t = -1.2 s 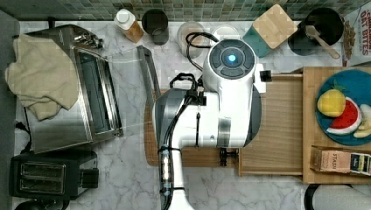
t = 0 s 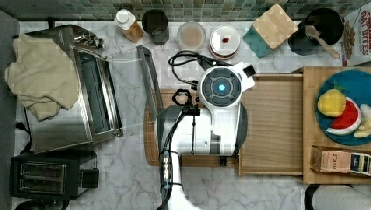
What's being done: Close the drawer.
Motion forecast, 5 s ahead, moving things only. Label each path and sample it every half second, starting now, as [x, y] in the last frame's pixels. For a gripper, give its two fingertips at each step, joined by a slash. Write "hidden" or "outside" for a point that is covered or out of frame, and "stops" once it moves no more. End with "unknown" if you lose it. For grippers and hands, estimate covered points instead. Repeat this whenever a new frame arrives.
wooden drawer with black handle: [272, 124] [272, 124] [272, 124] [274, 124] [285, 124] [309, 125] [324, 125] stops
gripper: [215, 93]/[210, 91] [209, 101]/[204, 101] [208, 112]/[204, 112] [216, 115]/[212, 114] [225, 112]/[220, 112] [255, 113]/[250, 114] [285, 115]/[280, 116] stops

